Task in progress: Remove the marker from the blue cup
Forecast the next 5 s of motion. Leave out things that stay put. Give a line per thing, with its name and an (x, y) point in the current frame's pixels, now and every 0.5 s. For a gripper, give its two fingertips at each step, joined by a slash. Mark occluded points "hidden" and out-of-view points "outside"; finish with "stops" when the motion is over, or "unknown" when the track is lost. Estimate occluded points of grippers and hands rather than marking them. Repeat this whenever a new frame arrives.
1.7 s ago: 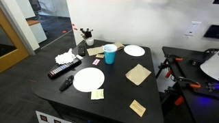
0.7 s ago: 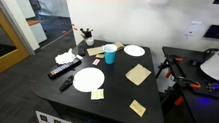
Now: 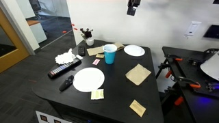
gripper: (128, 15)/(132, 16) (121, 24)/(125, 28) (118, 33)/(121, 39) (118, 35)/(121, 41) (119, 39)/(122, 44) (116, 42)/(118, 47) (113, 43)/(114, 47) (111, 45)/(111, 48) (110, 47)/(111, 50) (110, 49)/(110, 51) (108, 50)/(109, 52)

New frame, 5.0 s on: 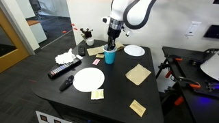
white marker with black cap: hidden hidden hidden (106, 49) (104, 42) (106, 38) (114, 42) (124, 50) (133, 61) (136, 68) (133, 74)
gripper: (108, 50)/(109, 52) (106, 51)/(107, 53) (105, 51)/(105, 52) (103, 45)/(103, 46) (100, 34)/(100, 35) (99, 30)/(100, 31) (108, 33)/(109, 33) (117, 44)/(118, 45) (127, 57)/(128, 58) (131, 66)/(132, 67) (128, 73)/(130, 74)

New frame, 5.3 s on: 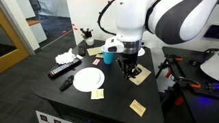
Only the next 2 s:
white marker with black cap: (130, 77) (124, 80) (120, 88) stops
gripper: (126, 77)/(127, 78) (119, 81)/(120, 82) (114, 78)/(121, 85) (109, 67)/(119, 79) (108, 54)/(118, 66)

